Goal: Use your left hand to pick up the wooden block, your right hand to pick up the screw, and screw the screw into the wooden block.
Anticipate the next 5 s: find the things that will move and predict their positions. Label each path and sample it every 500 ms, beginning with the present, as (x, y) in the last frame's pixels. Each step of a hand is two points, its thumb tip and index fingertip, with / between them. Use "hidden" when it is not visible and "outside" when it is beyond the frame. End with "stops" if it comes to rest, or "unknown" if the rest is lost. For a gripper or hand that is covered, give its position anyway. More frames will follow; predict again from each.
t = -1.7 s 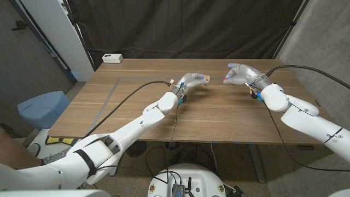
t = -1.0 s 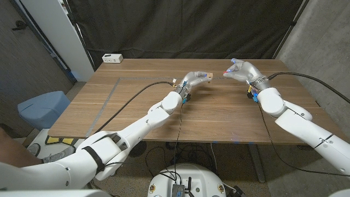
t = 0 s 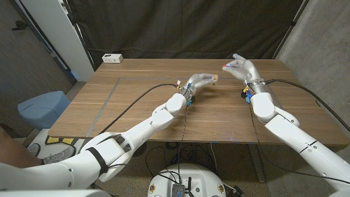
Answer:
small wooden block: (215, 78) (216, 78) (218, 78) (219, 79) (220, 79) stops
left robot hand: (215, 80)/(212, 77) (217, 81)/(213, 77) (219, 81)/(215, 77) (220, 81)/(216, 78) (220, 82)/(217, 78) (220, 83)/(217, 79) (221, 83)/(218, 79) stops

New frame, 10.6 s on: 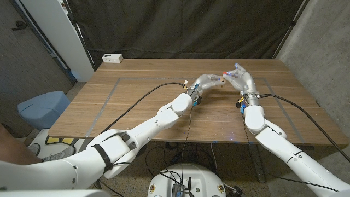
right robot hand: (223, 76)/(227, 73) (224, 76)/(227, 73) (224, 76)/(227, 73) (223, 76)/(227, 73) (223, 76)/(227, 73) (223, 76)/(227, 73) (222, 75)/(227, 72) (222, 74)/(228, 70) (223, 72)/(228, 68) (224, 71)/(229, 66) (225, 70)/(229, 65)

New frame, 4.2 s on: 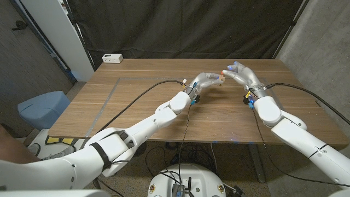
right robot hand: (223, 72)/(229, 67) (224, 71)/(229, 66) (226, 70)/(230, 64) (227, 69)/(230, 61) (229, 69)/(230, 60) (231, 70)/(229, 59) (232, 70)/(228, 60) (232, 71)/(226, 61) (232, 72)/(225, 63) (231, 73)/(224, 65) (230, 74)/(223, 66)

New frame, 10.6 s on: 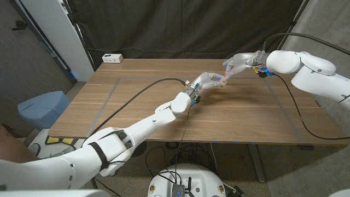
right robot hand: (226, 78)/(227, 73) (225, 78)/(228, 74) (222, 78)/(229, 76) (220, 76)/(230, 77) (220, 76)/(231, 78) (219, 75)/(231, 77) (217, 74)/(230, 77) (215, 74)/(229, 76) (216, 75)/(229, 76) (217, 76)/(228, 75) (220, 78)/(226, 74)

